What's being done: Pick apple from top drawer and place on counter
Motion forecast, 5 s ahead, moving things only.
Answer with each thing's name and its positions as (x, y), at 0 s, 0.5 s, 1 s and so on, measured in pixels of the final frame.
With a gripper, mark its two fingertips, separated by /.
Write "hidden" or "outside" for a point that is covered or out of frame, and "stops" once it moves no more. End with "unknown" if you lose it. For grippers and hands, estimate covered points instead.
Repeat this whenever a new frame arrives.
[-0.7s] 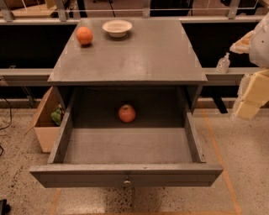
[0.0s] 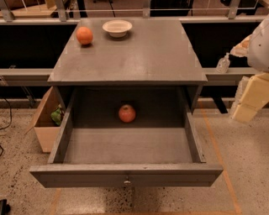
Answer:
robot gripper: (235, 122)/(232, 52) (204, 154)/(214, 91) (170, 169)/(189, 112) (140, 160)/(169, 112) (133, 144)/(168, 104) (135, 140)/(170, 104) (141, 137)/(173, 105) (135, 132)/(167, 103) (130, 127)/(161, 101) (121, 125)/(152, 100) (112, 125)/(142, 101)

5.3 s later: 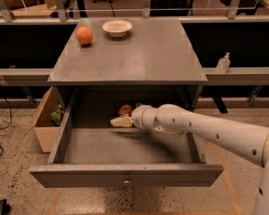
red apple: (127, 113) (126, 113) (131, 108) (137, 101) (144, 93) (143, 74) (142, 55) (138, 53) (136, 56) (137, 57) (138, 58)
robot gripper: (111, 122)/(137, 103) (116, 118)/(133, 104) (121, 112)/(136, 98) (126, 105)/(142, 89) (132, 97)/(148, 80) (131, 78)/(148, 62) (131, 59)/(147, 44) (128, 56)/(144, 42) (126, 58)/(142, 46) (133, 62)/(158, 46) (139, 66)/(174, 46)

